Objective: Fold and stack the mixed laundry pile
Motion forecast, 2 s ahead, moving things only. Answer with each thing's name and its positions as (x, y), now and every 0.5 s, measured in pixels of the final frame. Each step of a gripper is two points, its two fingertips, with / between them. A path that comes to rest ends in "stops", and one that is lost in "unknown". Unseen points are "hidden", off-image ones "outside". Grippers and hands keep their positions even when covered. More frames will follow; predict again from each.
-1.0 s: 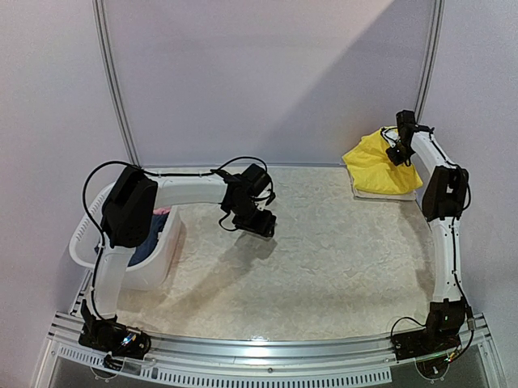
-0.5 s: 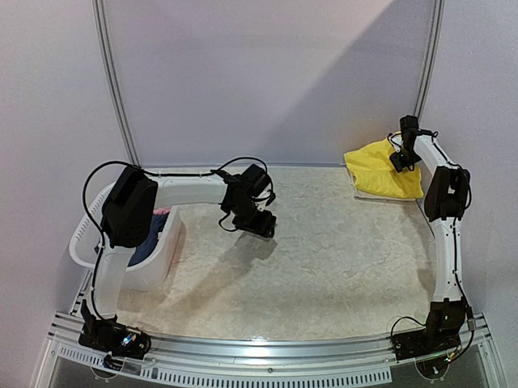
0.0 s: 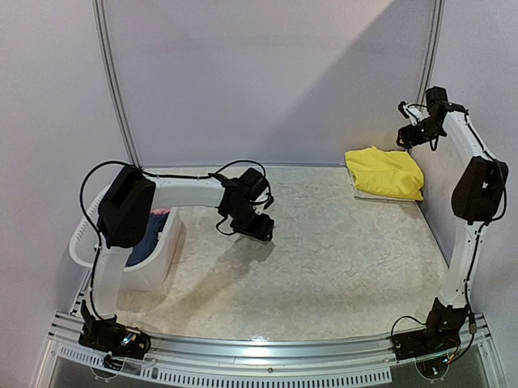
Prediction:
robot's left gripper: (254, 234)/(271, 239) (251, 236)/(268, 241) (250, 237)/(267, 243) (249, 238)/(266, 244) (241, 220)/(260, 229)
robot's right gripper: (397, 144)/(412, 138) (358, 191)/(366, 180) (360, 188)/(360, 188) (355, 185)/(361, 176) (359, 166)/(380, 150)

